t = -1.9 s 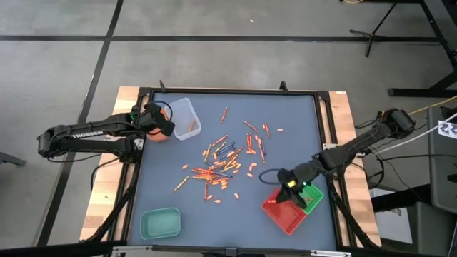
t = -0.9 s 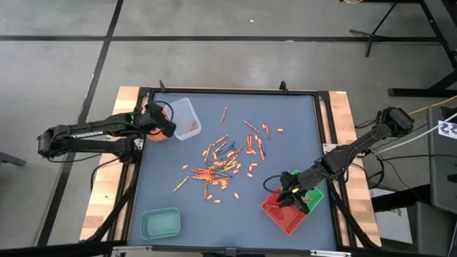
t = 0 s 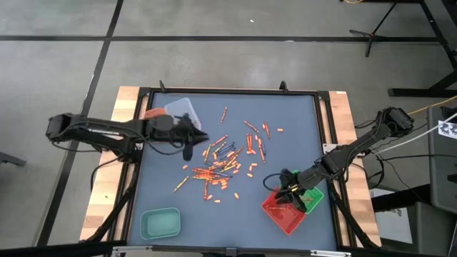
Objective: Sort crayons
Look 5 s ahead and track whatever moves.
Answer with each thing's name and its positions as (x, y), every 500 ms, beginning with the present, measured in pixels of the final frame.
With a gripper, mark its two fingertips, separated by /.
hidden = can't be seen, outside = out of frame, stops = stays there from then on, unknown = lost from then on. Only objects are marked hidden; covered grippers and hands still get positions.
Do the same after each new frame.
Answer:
dark blue crayon: (212, 166) (212, 166) (212, 166) (212, 166) (212, 166) (212, 166) (212, 165) (212, 164) (191, 187) (166, 217) (161, 223)
robot's left gripper: (210, 137)/(210, 141) (221, 152)/(221, 155) (220, 161)/(220, 164) (215, 164)/(214, 167) (210, 163)/(210, 166) (210, 163)/(210, 165) (210, 163)/(210, 164) (212, 163)/(212, 164) (190, 201)/(190, 201) (156, 230)/(156, 230) (144, 228)/(145, 229)
robot's right gripper: (276, 203)/(275, 198) (274, 200)/(273, 196) (274, 200)/(273, 196) (274, 200)/(273, 196) (274, 200)/(273, 196) (274, 200)/(273, 196) (274, 199)/(273, 195) (267, 183)/(267, 178) (266, 179)/(267, 174) stops

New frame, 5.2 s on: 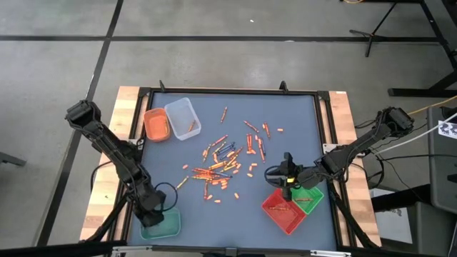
red crayon: (268, 131) (268, 131) (268, 131) (268, 131) (268, 131) (268, 131) (268, 131) (268, 131) (266, 135) (265, 138) (256, 152)
robot's left gripper: (144, 226)/(145, 227) (161, 217)/(163, 219) (181, 209)/(181, 211) (202, 184)/(202, 186) (208, 166)/(209, 168) (208, 165)/(209, 167) stops
robot's right gripper: (266, 179)/(267, 174) (266, 179)/(267, 174) (266, 160)/(268, 155) (264, 133)/(268, 130) (268, 130)/(272, 127) (267, 134)/(271, 131) (266, 133)/(270, 131) (267, 134)/(269, 132) (268, 134)/(268, 133) (263, 140)/(263, 139) (256, 154)/(256, 153)

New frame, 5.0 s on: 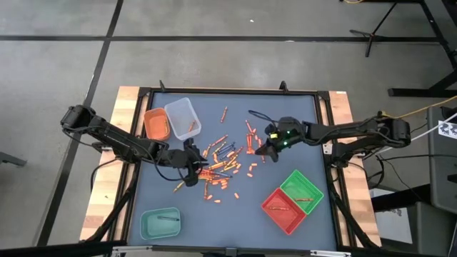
red crayon: (256, 152) (256, 183) (264, 194) (272, 205) (278, 212) stops
robot's left gripper: (209, 162)/(209, 164) (213, 133)/(214, 135) (213, 131)/(214, 133) (213, 131)/(214, 133) (213, 131)/(214, 133) (213, 131)/(214, 133) (215, 135)/(216, 139) (221, 133)/(223, 139) (226, 130)/(228, 135) (221, 134)/(224, 139) (218, 137)/(219, 142)
robot's right gripper: (256, 154)/(256, 153) (259, 184)/(259, 184) (273, 214)/(273, 213) (279, 215)/(279, 214) (281, 212)/(280, 211) (281, 214)/(280, 209) (281, 214)/(280, 209) (280, 215)/(279, 210) (279, 218)/(276, 212) stops

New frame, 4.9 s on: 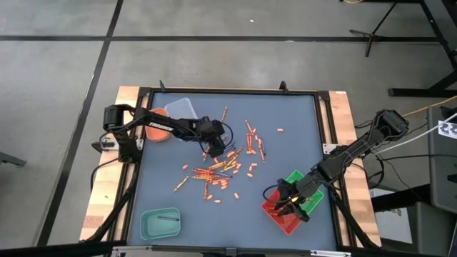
pink crayon: (221, 140) (221, 140) (221, 140) (221, 140) (221, 140) (221, 140) (221, 140) (221, 140) (221, 140) hidden (248, 134)
robot's left gripper: (218, 136)/(220, 141) (218, 138)/(220, 143) (218, 139)/(220, 144) (218, 138)/(220, 143) (222, 135)/(225, 140) (221, 135)/(224, 140) (219, 137)/(221, 142) (219, 138)/(220, 143) (220, 140)/(220, 141) (229, 135)/(229, 136) (252, 134)/(252, 135)
robot's right gripper: (277, 216)/(275, 210) (277, 216)/(275, 210) (277, 215)/(275, 210) (277, 214)/(274, 209) (277, 214)/(274, 209) (276, 214)/(274, 208) (276, 214)/(274, 208) (274, 211)/(272, 205) (269, 198)/(268, 192) (266, 174)/(267, 167) (270, 155)/(273, 149)

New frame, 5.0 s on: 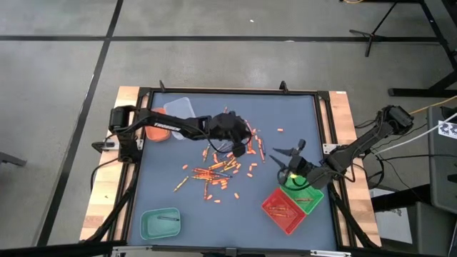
pink crayon: (248, 134) (259, 139) (262, 151) (264, 153) (264, 154) (264, 153) (271, 162) (289, 181) (303, 188) (296, 187) (293, 187)
robot's left gripper: (252, 134)/(252, 135) (260, 140)/(260, 141) (262, 153)/(262, 153) (265, 155)/(265, 155) (265, 154)/(265, 155) (265, 153)/(265, 153) (260, 153)/(260, 159) (254, 156)/(254, 162) stops
robot's right gripper: (270, 155)/(273, 149) (276, 148)/(278, 141) (273, 154)/(272, 147) (270, 156)/(269, 149) (267, 157)/(266, 150) (266, 153)/(266, 153) (269, 157)/(269, 156) (287, 178)/(287, 178) (300, 183)/(300, 183) (300, 184)/(300, 182) (296, 181)/(298, 177)

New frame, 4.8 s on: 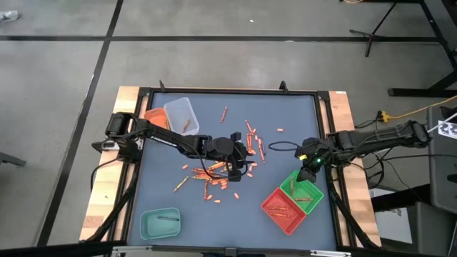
robot's left gripper: (254, 157)/(254, 162) (243, 159)/(244, 164) (227, 164)/(227, 169) (221, 164)/(221, 168) (217, 165)/(218, 169) (218, 164)/(219, 168) (220, 156)/(222, 160) (222, 156)/(224, 160) (222, 161)/(223, 166) stops

